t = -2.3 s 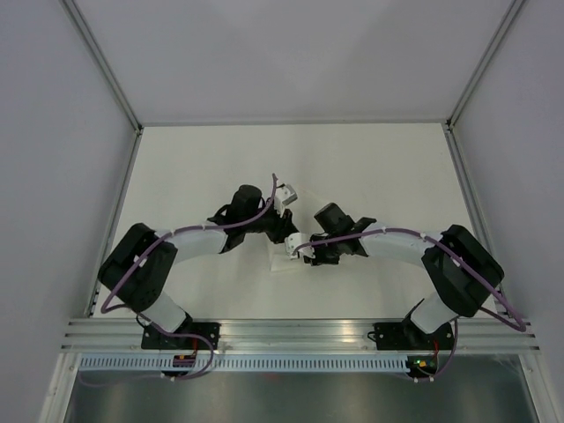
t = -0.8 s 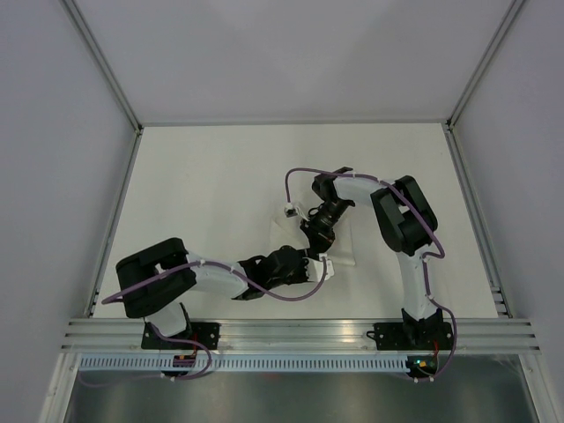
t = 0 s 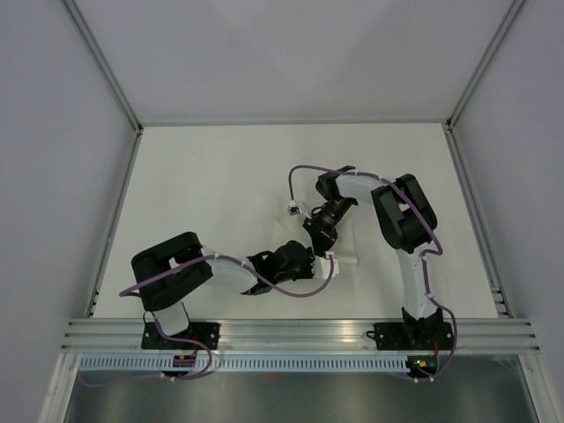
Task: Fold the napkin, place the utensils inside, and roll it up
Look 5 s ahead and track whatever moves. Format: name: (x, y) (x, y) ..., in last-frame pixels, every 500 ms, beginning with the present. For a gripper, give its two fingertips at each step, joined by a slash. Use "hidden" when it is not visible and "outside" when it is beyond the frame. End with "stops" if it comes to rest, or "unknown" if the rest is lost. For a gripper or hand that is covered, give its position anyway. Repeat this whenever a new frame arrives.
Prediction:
robot's left gripper: (314, 259)/(314, 259) (316, 256)/(316, 256) (318, 256)/(318, 256) (320, 257)/(320, 257) (320, 261)/(320, 261) (317, 259)/(318, 260) (302, 229)/(305, 232) (286, 221)/(295, 230) (309, 247)/(314, 262) (320, 254)/(323, 269) (324, 263)/(325, 268)
robot's right gripper: (316, 260)/(316, 258) (325, 246)/(327, 237) (343, 230)/(349, 218) (334, 257)/(337, 239) (326, 267)/(326, 250) (323, 261)/(323, 255) (323, 260)/(322, 254) (323, 257)/(322, 254) (325, 265)/(325, 262) stops

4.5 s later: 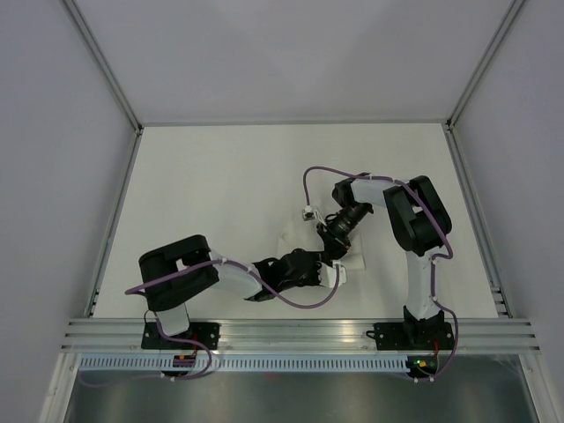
robot's left gripper: (321, 255)/(324, 269) (325, 263)/(325, 268) (324, 261)/(325, 267) (325, 259)/(326, 263) (326, 260)/(327, 262) (327, 261)/(328, 263) (315, 247)/(317, 250) (295, 228)/(299, 232) (293, 225)/(302, 234) (311, 246)/(317, 261) (315, 249)/(317, 266)
robot's right gripper: (326, 266)/(326, 264) (328, 268)/(328, 264) (336, 237)/(341, 226) (348, 239)/(354, 223) (334, 271)/(336, 252) (329, 263)/(329, 256) (321, 255)/(322, 251) (327, 257)/(327, 254) (323, 257)/(323, 254) stops

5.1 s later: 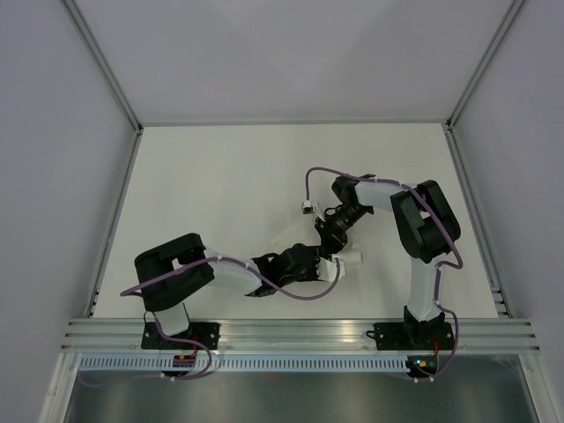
robot's left gripper: (316, 250)/(318, 264) (318, 255)/(319, 259) (320, 256)/(320, 259) (319, 253)/(319, 255) (323, 255)/(324, 256) (324, 256)/(324, 257) (323, 256)/(324, 257) (314, 237)/(317, 242) (284, 208)/(292, 214) (302, 227)/(313, 245) (317, 244)/(320, 264)
robot's right gripper: (322, 260)/(322, 258) (324, 260)/(324, 257) (332, 249)/(334, 241) (351, 219)/(357, 209) (338, 257)/(342, 237) (332, 264)/(333, 245) (329, 257)/(330, 252) stops

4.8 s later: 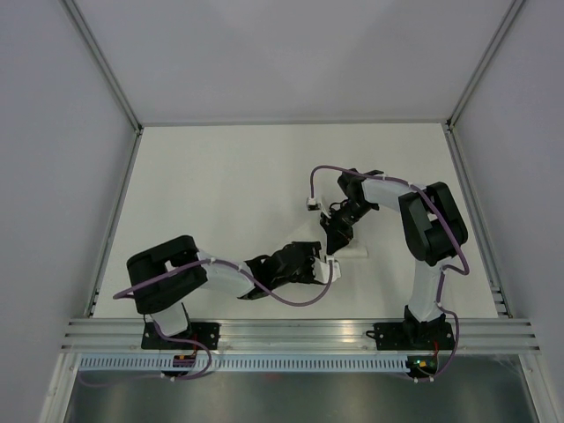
robot's left gripper: (316, 244)/(319, 264) (322, 251)/(322, 253) (324, 250)/(324, 250) (322, 251)/(322, 251) (324, 251)/(324, 251) (327, 250)/(327, 250) (327, 253)/(327, 253) (326, 254)/(327, 256) (318, 241)/(321, 244) (299, 226)/(305, 233) (316, 238)/(325, 252)
robot's right gripper: (328, 253)/(328, 251) (328, 253)/(328, 251) (331, 258)/(331, 245) (348, 232)/(354, 218) (352, 236)/(360, 217) (339, 263)/(342, 243) (332, 260)/(334, 241) (331, 255)/(331, 249) (330, 256)/(331, 251) (328, 252)/(328, 248) (327, 251)/(326, 248)

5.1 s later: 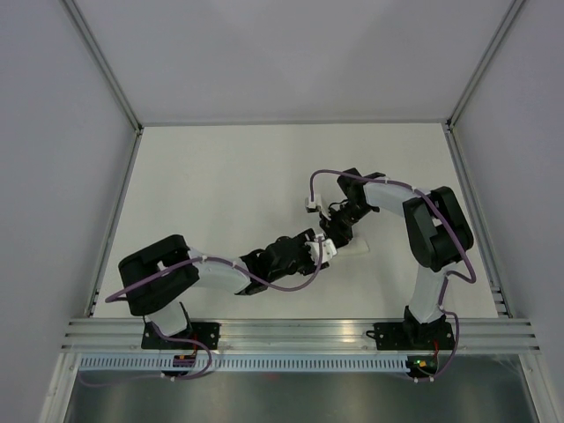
robot's left gripper: (317, 238)/(325, 255) (318, 238)/(323, 257) (324, 249)/(325, 255) (327, 251)/(328, 258) (328, 252)/(330, 258) (328, 251)/(329, 255) (329, 254)/(330, 257) (328, 256)/(330, 259) (320, 250)/(323, 255) (301, 222)/(307, 228) (285, 213)/(295, 221)
robot's right gripper: (327, 251)/(326, 248) (327, 252)/(326, 249) (327, 251)/(327, 248) (333, 254)/(334, 242) (352, 225)/(357, 211) (354, 233)/(361, 214) (337, 261)/(340, 240) (333, 260)/(334, 249) (331, 257)/(332, 251) (330, 255)/(330, 249) (328, 252)/(328, 248)

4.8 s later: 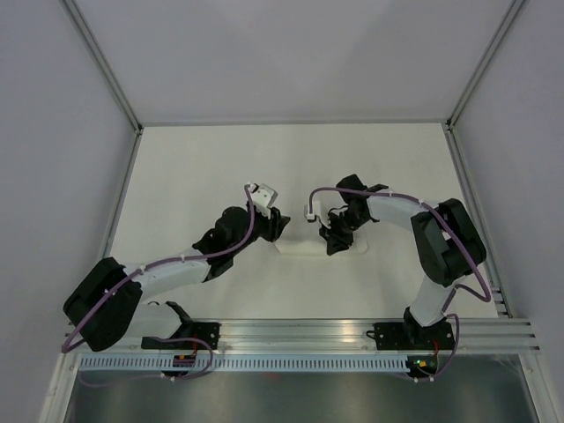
robot's left gripper: (281, 212)/(290, 217) (302, 231)/(312, 247) (315, 240)/(320, 262) (317, 243)/(319, 251) (320, 246)/(321, 250) (322, 247)/(323, 250) (322, 246)/(322, 249) (322, 245)/(323, 247) (323, 245)/(323, 247) (322, 252)/(322, 253) (321, 250)/(322, 251)
robot's right gripper: (328, 253)/(328, 248) (328, 251)/(328, 248) (328, 251)/(328, 248) (328, 251)/(328, 248) (329, 254)/(330, 246) (337, 246)/(343, 229) (363, 213)/(376, 199) (367, 228)/(379, 207) (345, 257)/(348, 233) (333, 263)/(334, 242) (332, 254)/(332, 247)

